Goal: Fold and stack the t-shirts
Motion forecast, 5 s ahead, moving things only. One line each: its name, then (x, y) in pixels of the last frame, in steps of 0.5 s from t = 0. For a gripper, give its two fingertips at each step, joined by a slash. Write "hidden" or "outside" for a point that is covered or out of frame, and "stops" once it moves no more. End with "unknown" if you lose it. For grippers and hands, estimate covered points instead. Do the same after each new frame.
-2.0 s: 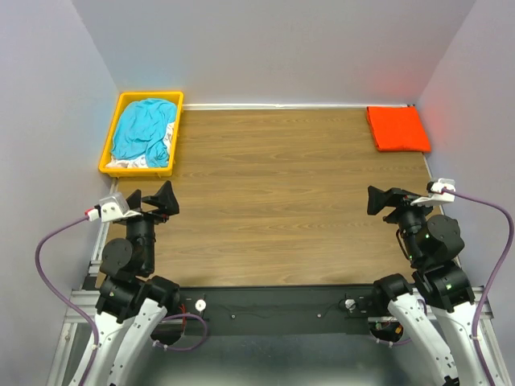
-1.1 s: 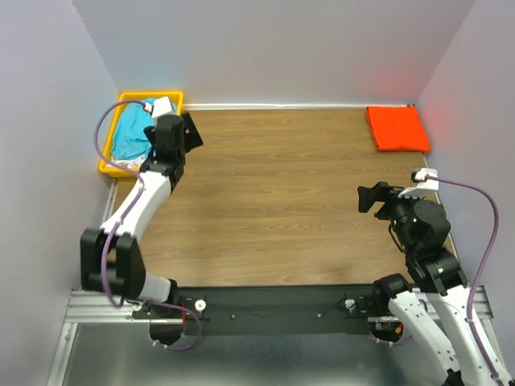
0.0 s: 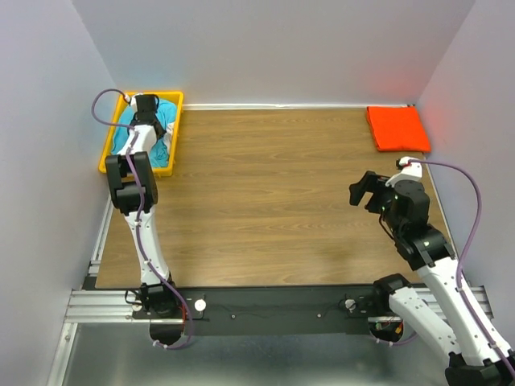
turquoise t-shirt: (144, 131) (162, 106) (224, 124) (254, 175) (251, 180) (252, 138) (253, 95) (250, 153) (261, 170) (262, 171) (271, 178)
robot's left gripper: (153, 136)/(153, 136) (142, 38)/(142, 38) (216, 62)/(216, 62) (203, 148)/(203, 148) (201, 151)/(201, 151) (197, 151)/(197, 151) (177, 56)/(177, 56) (187, 118)/(188, 118) (196, 177)/(210, 177) (199, 196)/(209, 195) (197, 198)/(207, 197)
robot's right gripper: (352, 185)/(379, 190) (353, 180)/(379, 185) (356, 178)/(383, 183) (318, 194)/(340, 193) (302, 209)/(317, 209) (298, 212)/(298, 212) (339, 95)/(339, 95) (357, 143)/(357, 143) (332, 192)/(346, 194) (325, 197)/(333, 198) (346, 212)/(354, 215)

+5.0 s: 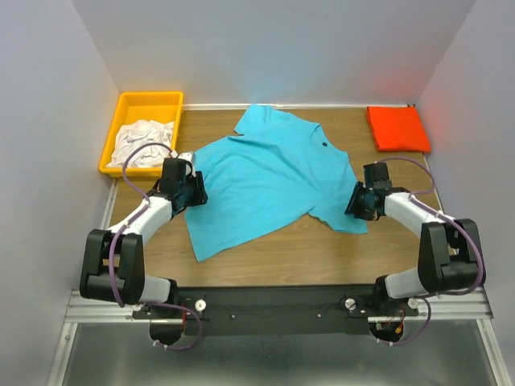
robot's left gripper: (197, 198)/(207, 197) (197, 195)/(206, 194) (198, 195)/(206, 194) (198, 195)/(206, 194) (198, 195)/(206, 195) (198, 197)/(206, 197) (197, 192)/(202, 191) (190, 183)/(196, 182) (192, 176)/(197, 175) (191, 157)/(200, 157) (212, 154)/(226, 155)
robot's right gripper: (346, 212)/(354, 215) (330, 203)/(343, 205) (315, 219)/(322, 218) (320, 222)/(330, 221) (325, 214)/(335, 212) (328, 217)/(335, 215) (309, 231)/(312, 231) (335, 207)/(344, 209) (355, 209)/(362, 213) (353, 221)/(361, 228) (336, 176)/(344, 181)

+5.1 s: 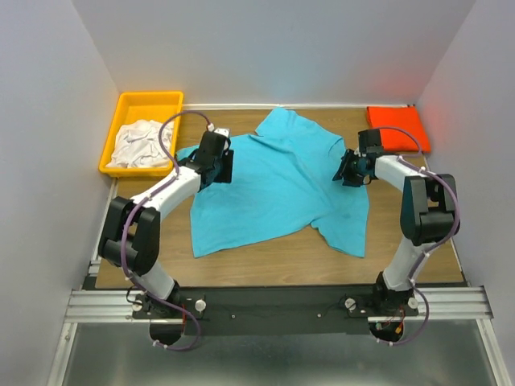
turquoise t-shirt: (277, 183) (294, 195) (297, 203) (297, 203) (298, 200) (299, 197) (296, 197) (296, 197) (295, 193) (289, 176) (289, 171)
robot's left gripper: (214, 173)/(227, 175) (212, 190)/(226, 191) (221, 187)/(234, 189) (220, 194)/(233, 195) (219, 200)/(232, 201) (218, 200)/(230, 200) (213, 190)/(226, 189) (209, 164)/(221, 163) (206, 166)/(217, 164) (201, 146)/(211, 144) (196, 139)/(210, 137)
robot's right gripper: (334, 179)/(343, 183) (357, 202)/(364, 210) (357, 172)/(366, 179) (328, 136)/(336, 142) (317, 136)/(324, 141) (318, 128)/(326, 133) (325, 131)/(335, 136) (345, 148)/(356, 154) (343, 158)/(354, 164) (337, 136)/(348, 141) (339, 140)/(350, 147)

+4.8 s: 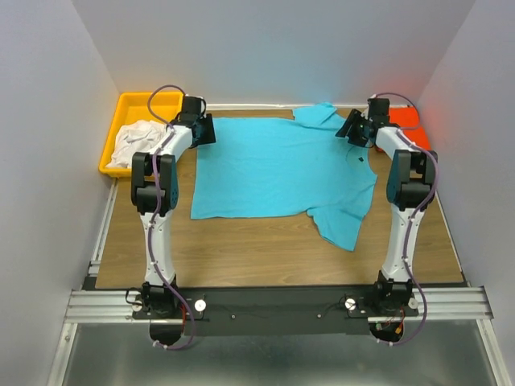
robot's left gripper: (199, 142)/(212, 140) (218, 153)/(232, 153) (242, 200)/(254, 201) (260, 214)/(273, 214) (260, 208)/(273, 208) (213, 207)/(226, 205) (196, 203)/(208, 200) (188, 208)/(201, 205) (185, 216)/(198, 212) (187, 216)/(197, 213) (192, 213)/(192, 213)
robot's right gripper: (337, 135)/(347, 141) (329, 174)/(342, 177) (322, 225)/(334, 227) (318, 234)/(329, 234) (322, 230)/(326, 230) (334, 219)/(339, 220) (326, 241)/(334, 243) (329, 215)/(339, 218) (338, 208)/(347, 210) (339, 212)/(349, 214) (344, 211)/(353, 213)

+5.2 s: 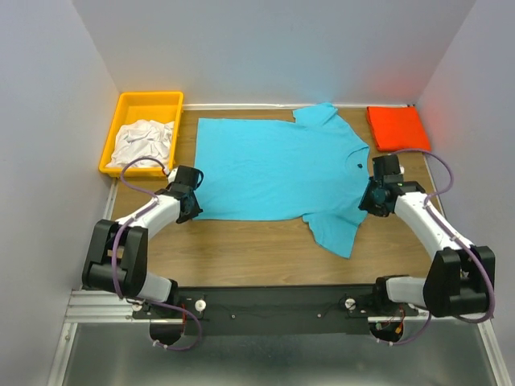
turquoise t-shirt: (286, 175) (286, 175) (286, 175) (287, 174) (288, 171) (289, 167) (289, 163) (289, 159) (289, 156) stops
robot's left gripper: (192, 215)/(192, 215) (194, 215)/(194, 215) (194, 214)/(194, 214) (194, 215)/(194, 215) (193, 211)/(193, 211) (193, 196)/(193, 196) (195, 185)/(195, 185) (195, 173)/(195, 173) (196, 175)/(196, 175) (186, 174)/(200, 170) (184, 192)/(199, 187)
robot's right gripper: (362, 208)/(368, 211) (369, 213)/(374, 217) (361, 213)/(367, 217) (363, 215)/(365, 217) (369, 217)/(369, 217) (374, 198)/(374, 198) (369, 175)/(369, 175) (367, 165)/(367, 165) (366, 163)/(366, 163) (364, 161)/(370, 165) (374, 173)/(383, 185)

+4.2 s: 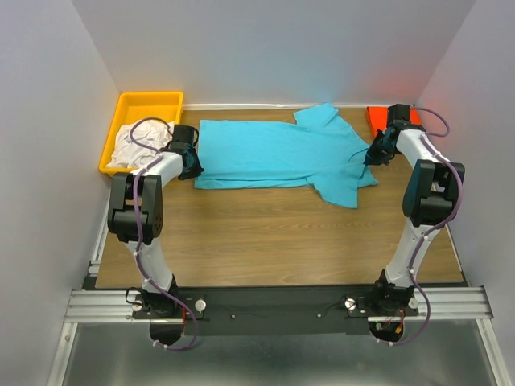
turquoise t-shirt: (289, 155) (289, 155) (289, 155) (289, 155) (289, 155) (289, 158) (288, 166) stops
robot's left gripper: (196, 175)/(196, 175) (181, 172)/(197, 167) (190, 194)/(204, 188) (194, 187)/(205, 182) (193, 185)/(198, 182) (195, 186)/(195, 186) (185, 201)/(190, 198) (170, 193)/(185, 185) (161, 183)/(176, 177) stops
robot's right gripper: (365, 163)/(366, 164) (368, 164)/(376, 170) (368, 176)/(376, 188) (367, 174)/(374, 185) (367, 176)/(373, 186) (371, 187)/(371, 187) (373, 202)/(377, 207) (359, 186)/(371, 194) (323, 216)/(334, 217) (331, 221)/(331, 221) (332, 181)/(332, 181)

